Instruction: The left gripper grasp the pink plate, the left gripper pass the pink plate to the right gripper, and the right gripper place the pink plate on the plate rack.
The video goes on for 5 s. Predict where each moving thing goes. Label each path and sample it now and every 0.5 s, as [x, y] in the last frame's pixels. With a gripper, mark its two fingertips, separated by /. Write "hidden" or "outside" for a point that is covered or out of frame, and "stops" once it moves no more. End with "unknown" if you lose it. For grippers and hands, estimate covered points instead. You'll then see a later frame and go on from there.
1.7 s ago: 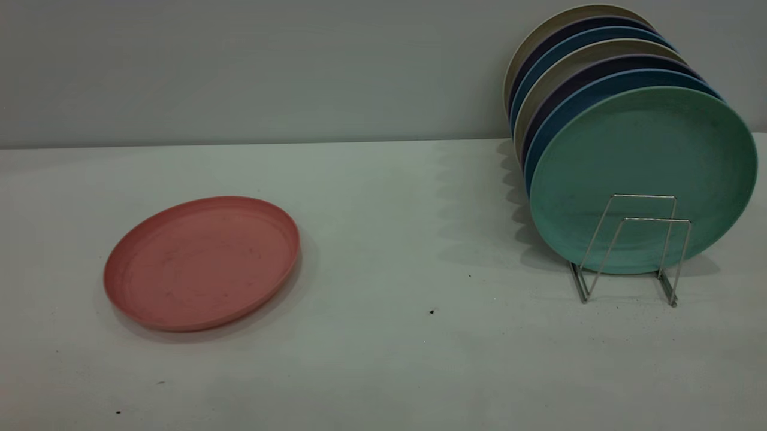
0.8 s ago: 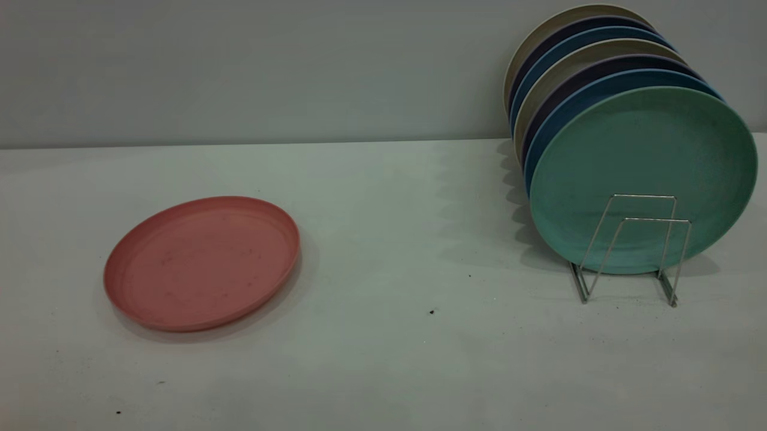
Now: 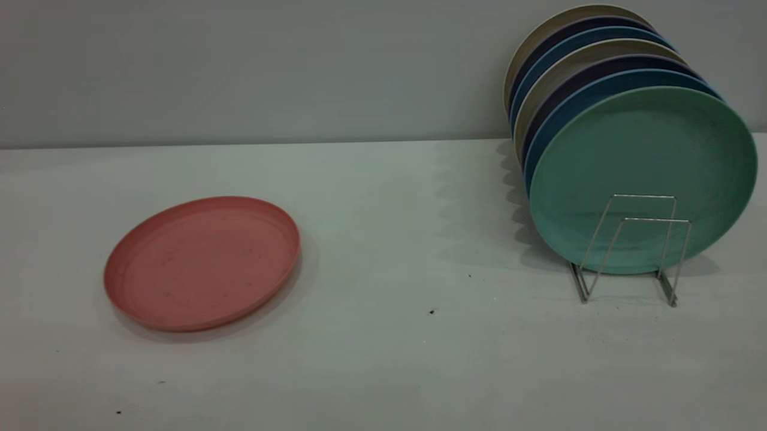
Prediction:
pink plate: [201, 263] [201, 263] [201, 263] [202, 263] [203, 263] [204, 259] [204, 242] [282, 206] [374, 227] [429, 240] [442, 240]
robot's left gripper: outside outside [51, 160]/[92, 132] [44, 292]/[80, 258] [82, 327]/[112, 292] [128, 316]/[147, 292] [118, 282]/[119, 281] [185, 208]/[186, 208] [273, 232]/[273, 232] [333, 239]/[334, 239] [336, 245]/[336, 245]
robot's right gripper: outside outside outside outside outside outside outside [727, 165]/[765, 174] [596, 230]/[619, 241] [579, 221]/[599, 234] [577, 218]/[597, 232]

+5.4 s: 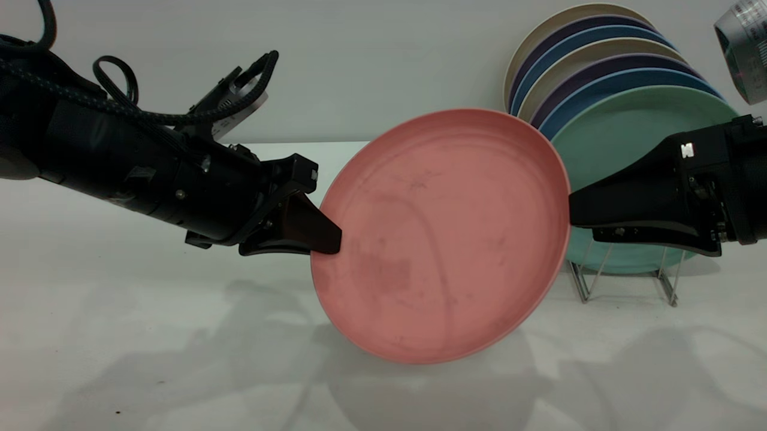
pink plate: [440, 236] [439, 233] [455, 233] [470, 232] [518, 225] [612, 224] [671, 186] [675, 83] [681, 114] [672, 163] [653, 202]
robot's left gripper: [336, 241]/[337, 241] [335, 242]/[336, 242] [333, 244]/[334, 243] [349, 238]/[350, 237] [379, 224]/[382, 223] [274, 211]/[299, 165] [113, 284]/[149, 258] [105, 288]/[142, 264] [105, 286]/[142, 263] [108, 284]/[144, 259] [111, 280]/[147, 255]
robot's right gripper: [574, 211]/[593, 226] [571, 205]/[588, 221] [580, 221]/[601, 235] [581, 223]/[602, 236] [588, 227]/[594, 231] [684, 205]/[688, 205] [729, 125]/[729, 117] [731, 5]/outside [721, 52]/[721, 45] [710, 95]/[711, 68] [691, 123]/[700, 94]

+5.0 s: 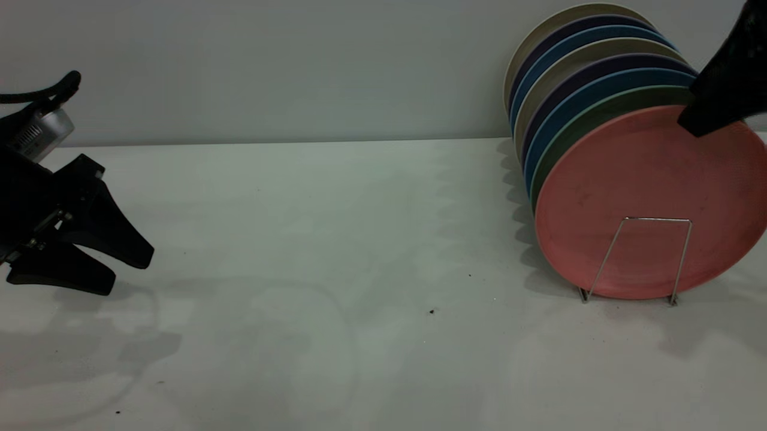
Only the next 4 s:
robot's left gripper: [111, 280]/[147, 255] outside/[9, 215] outside outside outside outside outside outside outside
robot's right gripper: [691, 123]/[700, 94] outside outside outside outside outside outside outside outside

